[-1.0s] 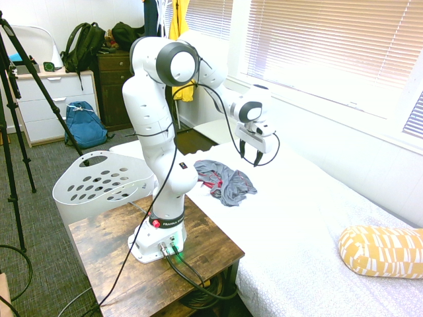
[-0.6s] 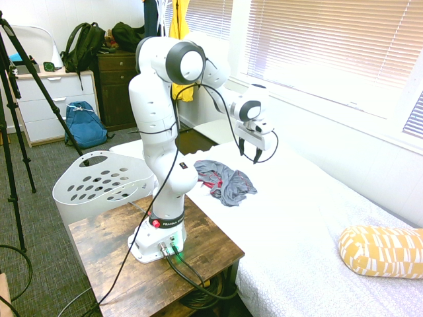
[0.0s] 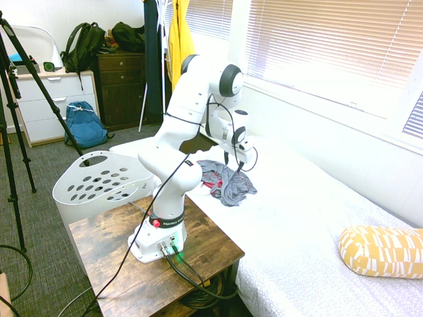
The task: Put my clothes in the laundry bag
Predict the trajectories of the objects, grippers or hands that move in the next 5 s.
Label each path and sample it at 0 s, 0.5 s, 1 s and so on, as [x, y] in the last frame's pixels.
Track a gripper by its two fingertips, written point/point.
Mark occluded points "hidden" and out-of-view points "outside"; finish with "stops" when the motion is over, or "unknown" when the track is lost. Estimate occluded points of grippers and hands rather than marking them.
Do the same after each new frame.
gray garment with red trim: [224, 181] [224, 181] [224, 181] [224, 182] [225, 183] [225, 182] [227, 174] [216, 150] [178, 125] [140, 143] [121, 163]
gripper: [239, 170]/[228, 163] [230, 188]/[220, 180] [228, 198]/[218, 191] [228, 199]/[219, 193] [228, 197]/[222, 194] [227, 193]/[226, 192] [231, 173]/[230, 173] [225, 123]/[224, 123] [182, 93]/[181, 93] [143, 118]/[143, 118] [119, 134]/[118, 133]

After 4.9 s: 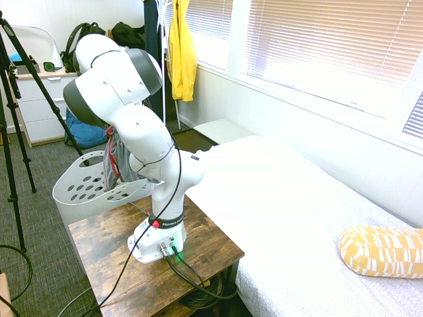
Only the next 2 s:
gripper: [121, 129]/[120, 129] [115, 144]/[114, 144] [116, 146]/[113, 146] [134, 139]/[124, 138] [203, 146]/[188, 143]

